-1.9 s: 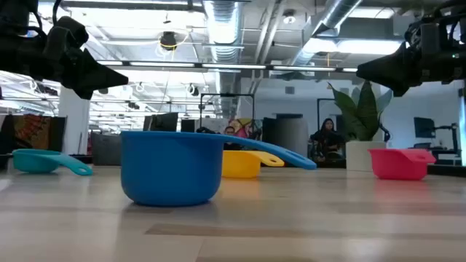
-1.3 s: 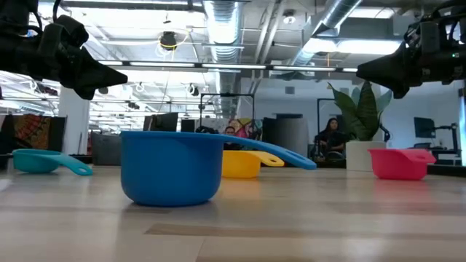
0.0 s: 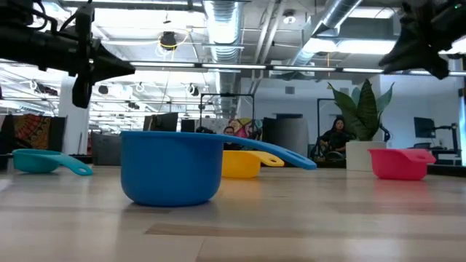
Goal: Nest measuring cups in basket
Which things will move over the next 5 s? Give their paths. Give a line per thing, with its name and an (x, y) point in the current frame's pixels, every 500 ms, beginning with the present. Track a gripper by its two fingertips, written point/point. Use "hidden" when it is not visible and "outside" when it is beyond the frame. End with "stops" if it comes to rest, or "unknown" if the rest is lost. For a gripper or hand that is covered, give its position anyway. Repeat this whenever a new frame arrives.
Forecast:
robot's left gripper: (135, 66)/(135, 66) (148, 64)/(148, 64) (163, 63)/(164, 58) (190, 38)/(192, 29) (283, 30)/(288, 18) (393, 46)/(407, 30) (451, 72)/outside (434, 91)/(457, 78) (434, 107)/(456, 95) (458, 100)/outside (461, 100)/outside
robot's right gripper: (381, 69)/(385, 77) (412, 103)/(421, 109) (436, 112)/(450, 121) (452, 90)/(459, 103) outside outside outside outside outside outside outside

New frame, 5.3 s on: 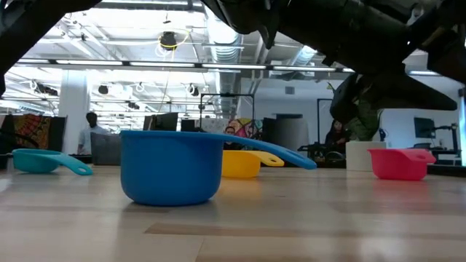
coral measuring cup: hidden hidden hidden hidden (465, 155) (464, 153) (456, 141) (449, 128) (438, 161) (402, 161) (382, 161)
robot's left gripper: outside outside outside outside outside outside (425, 115)/(425, 115) (416, 123)/(416, 123) (400, 148)/(400, 148) (360, 136)/(361, 136) (330, 144)/(330, 144)
robot's right gripper: outside outside outside outside outside outside outside outside outside (461, 90)/(459, 97) (458, 88)/(457, 97)

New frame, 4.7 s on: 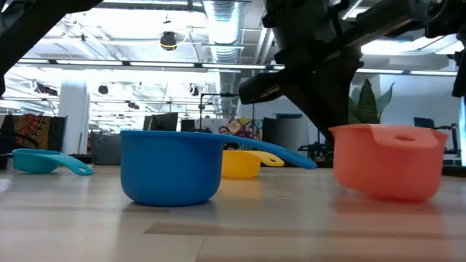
coral measuring cup: (388, 161) (378, 162) (369, 163) (359, 164) stops
robot's left gripper: (343, 142)/(343, 142) (316, 147)/(316, 147) (308, 148)/(313, 147) (296, 120)/(319, 112) (237, 40)/(254, 32) (253, 68)/(273, 61) (319, 104)/(334, 95) (351, 126)/(365, 117) (364, 146)/(378, 139) (365, 154)/(380, 147) (356, 161)/(371, 156)
robot's right gripper: (460, 89)/(458, 97) (457, 88)/(456, 96) (455, 85)/(454, 95) (456, 83)/(453, 95) (452, 83)/(450, 94) (446, 85)/(446, 96) (461, 92)/outside outside outside outside outside

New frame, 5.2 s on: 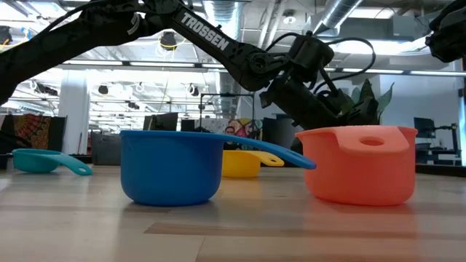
coral measuring cup: (359, 164) (359, 164) (359, 164) (359, 164) (359, 164) (359, 164) (359, 164) (357, 164) (353, 164) stops
pink measuring cup: hidden hidden hidden (383, 91) (381, 47) (375, 38) (349, 65) (347, 102) (352, 111) (353, 137) (353, 154)
robot's left gripper: (357, 161)/(370, 157) (365, 157)/(366, 157) (362, 142)/(363, 141) (356, 95)/(357, 95) (355, 58)/(356, 58) (340, 53)/(340, 53) (314, 82)/(314, 82) (314, 111)/(315, 111) (315, 118)/(317, 118) (314, 120)/(318, 119) (306, 124)/(326, 118)
robot's right gripper: outside outside outside (465, 97)/outside (460, 92)/(465, 103) (460, 90)/(462, 101) (457, 90)/(458, 101) (458, 90)/(459, 101) (463, 90)/(464, 101) (464, 90)/(464, 101) outside/(465, 101)

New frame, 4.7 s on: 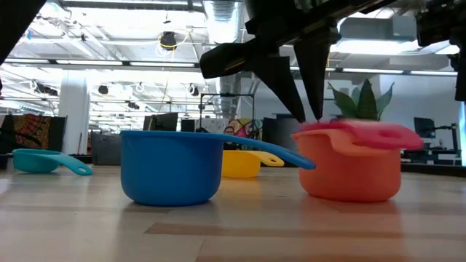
robot's left gripper: (310, 121)/(322, 118) (305, 101)/(325, 94) (199, 77)/(213, 76) (206, 48)/(220, 46) (135, 36)/(157, 35) (58, 66)/(80, 68) (46, 92)/(57, 94) (121, 122)/(143, 116) (120, 137)/(166, 124) (114, 166)/(144, 159) (134, 163)/(136, 163)
robot's right gripper: (464, 90)/(464, 101) outside/(465, 101) outside/(465, 105) (457, 89)/(454, 107) (443, 93)/(444, 110) (407, 99)/(415, 113) (391, 89)/(401, 106) (392, 91)/(403, 108) (392, 94)/(403, 110) (397, 96)/(407, 111) (399, 96)/(410, 111)

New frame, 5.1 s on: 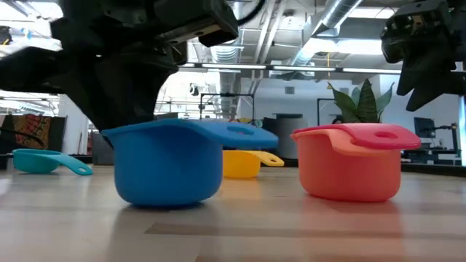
coral measuring cup: (349, 164) (349, 164) (349, 164) (349, 164) (348, 164) (341, 164) (333, 163) stops
pink measuring cup: (353, 154) (353, 154) (353, 154) (353, 154) (352, 154) (347, 154) (338, 154) stops
blue measuring cup: (176, 159) (198, 105) (244, 68) (313, 58) (335, 73) (337, 96) (337, 128) (337, 145) stops
robot's left gripper: (137, 163)/(140, 163) (187, 117)/(187, 117) (239, 88)/(239, 88) (297, 77)/(297, 77) (311, 93)/(311, 93) (312, 112)/(312, 112) (304, 118)/(307, 116) (297, 112)/(307, 104) (225, 94)/(232, 89) (197, 90)/(203, 87) (168, 103)/(171, 102)
robot's right gripper: (400, 96)/(410, 111) (411, 94)/(421, 111) (428, 91)/(438, 106) (430, 91)/(441, 104) (430, 91)/(440, 105) (431, 91)/(440, 104) (431, 92)/(440, 104) (431, 92)/(440, 104) (419, 103)/(425, 115) (418, 121)/(426, 136) (427, 147)/(439, 161)

